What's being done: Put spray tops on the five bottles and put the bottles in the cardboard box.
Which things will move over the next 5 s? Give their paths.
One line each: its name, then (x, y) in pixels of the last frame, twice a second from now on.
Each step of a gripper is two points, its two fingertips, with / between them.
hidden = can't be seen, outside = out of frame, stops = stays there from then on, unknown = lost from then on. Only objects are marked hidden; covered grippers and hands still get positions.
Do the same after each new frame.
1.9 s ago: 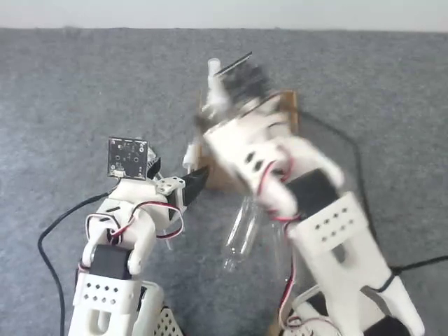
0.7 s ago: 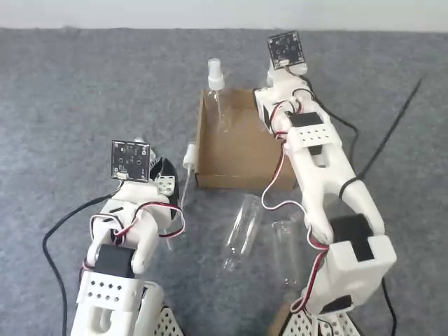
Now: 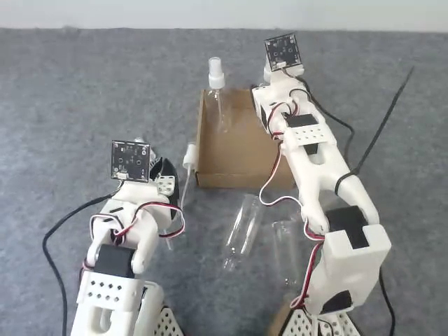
right gripper: (253, 88)/(282, 84) (254, 89)/(285, 83) (254, 90)/(287, 81) (255, 88)/(288, 80) (255, 84)/(288, 76) (259, 64)/(293, 56) (272, 71)/(307, 64) (308, 107)/(341, 91) (309, 200)/(330, 175) (308, 214)/(326, 187) (309, 214)/(325, 186)

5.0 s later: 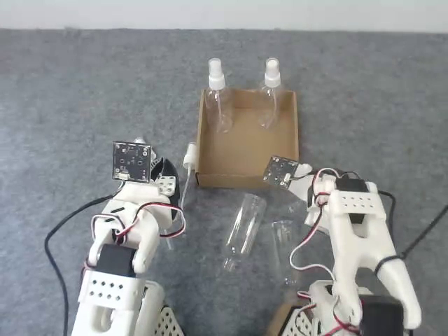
clear plastic bottle: (321, 195) (329, 183) (328, 169) (326, 155) (326, 152) hidden (339, 158) (353, 170) (377, 190) stops
left gripper: (162, 158)/(166, 159) (162, 158)/(166, 159) (162, 158)/(166, 159) (162, 158)/(166, 159) (162, 158)/(166, 159) (162, 158)/(166, 159) (162, 158)/(166, 159) (148, 157)/(160, 158) (126, 155)/(151, 158) (129, 153)/(153, 152) (133, 150)/(154, 146)
right gripper: (308, 215)/(324, 187) (326, 200)/(343, 175) (339, 187)/(360, 164) (353, 175)/(377, 153) (324, 156)/(348, 138) (309, 154)/(334, 138) (320, 165)/(345, 151) (342, 184)/(367, 169) (366, 207)/(390, 190) stops

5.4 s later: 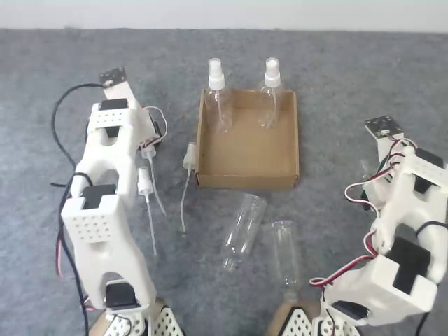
clear plastic bottle: (374, 190) (374, 190) (375, 190) (375, 186) (373, 178) (364, 171) (323, 171) (281, 171) (248, 183) (221, 201) (199, 216)
white spray top with tube: (153, 169) (147, 188) (142, 207) (139, 219) (140, 221) (140, 219) (134, 199) (128, 179) (124, 166) (120, 157) (123, 150)
left gripper: (136, 148)/(155, 142) (137, 161)/(154, 157) (137, 173)/(153, 173) (138, 181)/(152, 183) (140, 182)/(154, 184) (139, 179)/(154, 181) (130, 159)/(148, 161) (122, 138)/(142, 140) (112, 128)/(134, 127) (101, 124)/(124, 119) (97, 121)/(120, 113)
right gripper: (364, 206)/(388, 190) (364, 205)/(388, 191) (365, 205)/(388, 192) (364, 202)/(388, 190) (363, 195)/(387, 184) (354, 189)/(378, 177) (310, 185)/(337, 170) (267, 180)/(295, 163) (233, 190)/(260, 170) (206, 211)/(229, 189) (184, 228)/(204, 203)

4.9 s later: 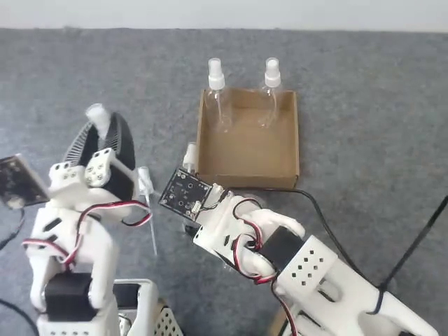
clear plastic bottle: (199, 216) (198, 214) (195, 208) (194, 206) (193, 206) (192, 207) (192, 207) (194, 204) (195, 204) (195, 204) (214, 178)
white spray top with tube: (118, 150) (140, 151) (149, 153) (153, 158) (159, 168) (166, 179) (171, 184) (174, 182) (174, 183) (174, 183) (199, 150)
left gripper: (92, 121)/(115, 113) (113, 123)/(136, 114) (125, 125)/(148, 117) (124, 125)/(147, 118) (119, 125)/(144, 119) (114, 124)/(141, 120) (112, 125)/(137, 122) (121, 132)/(135, 131) (142, 142)/(156, 144) (144, 143)/(158, 144) (120, 142)/(153, 142)
right gripper: (184, 228)/(204, 203) (181, 225)/(201, 199) (174, 216)/(196, 190) (168, 210)/(191, 183) (165, 207)/(189, 180) (163, 204)/(186, 176) (162, 202)/(185, 174) (164, 198)/(187, 171) (165, 200)/(187, 171) (165, 200)/(187, 171) (190, 171)/(218, 147)

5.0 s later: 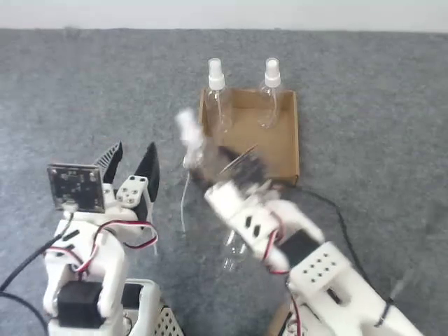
clear plastic bottle: (214, 178) (211, 154) (214, 153) (223, 155) (246, 125) (241, 122) (218, 137) (216, 140) stops
white spray top with tube: (199, 150) (199, 120) (203, 118) (213, 123) (240, 93) (238, 92) (216, 112) (214, 117) stops
left gripper: (120, 142)/(153, 142) (166, 151)/(203, 173) (185, 154)/(222, 185) (179, 151)/(220, 177) (139, 141)/(159, 150) (116, 136)/(121, 136) (120, 136)/(124, 136) (125, 135)/(129, 136) stops
right gripper: (190, 171)/(218, 147) (186, 143)/(221, 124) (188, 141)/(227, 122) (199, 143)/(236, 125) (224, 109)/(262, 95) (221, 105)/(256, 93) (201, 123)/(231, 112) (198, 128)/(228, 116) stops

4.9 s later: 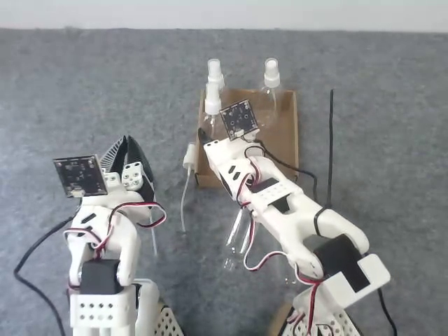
right gripper: (199, 127)/(228, 118) (198, 133)/(228, 123) (199, 133)/(228, 123) (198, 134)/(228, 123) (196, 136)/(229, 122) (198, 127)/(232, 113) (244, 157)/(281, 142) (271, 191)/(308, 174) (260, 219)/(290, 202) (255, 244)/(279, 227) (267, 244)/(293, 229)

